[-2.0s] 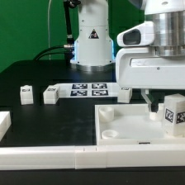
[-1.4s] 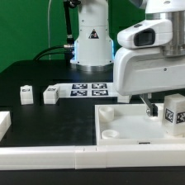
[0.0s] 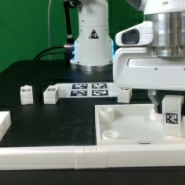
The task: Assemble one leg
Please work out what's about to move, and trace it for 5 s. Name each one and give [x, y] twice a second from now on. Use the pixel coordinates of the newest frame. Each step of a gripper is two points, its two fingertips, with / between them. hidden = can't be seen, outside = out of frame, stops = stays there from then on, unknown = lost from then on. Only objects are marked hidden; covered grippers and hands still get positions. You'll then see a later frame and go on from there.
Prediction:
white table leg with tags: [172, 116] [175, 117] [176, 118] [176, 118] [176, 118] [176, 118] stops
gripper: [165, 113]/[182, 114] [170, 112]/[183, 116] [162, 110]/outside [157, 115]/outside [160, 120]/outside [167, 118]/[181, 115] [166, 117]/[183, 116] [170, 115]/outside [170, 114]/outside [160, 115]/outside [162, 119]/outside

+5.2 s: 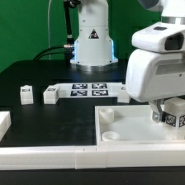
white table leg with tags: [176, 119] [177, 119] [176, 120] [177, 120] [176, 120] [176, 120] [176, 120] [176, 120] [177, 120] [177, 119] [171, 119]
white square tabletop: [138, 128] [138, 128] [138, 129] [138, 129] [138, 129] [138, 129] [138, 129] [138, 129] [138, 129] [138, 128] [135, 127]
gripper: [163, 121]/outside [170, 119]/[181, 116] [168, 119]/[182, 117] [168, 118]/outside [171, 116]/outside [164, 114]/outside [160, 117]/outside [166, 120]/outside [171, 118]/[183, 115] [170, 117]/outside [161, 116]/[178, 119]

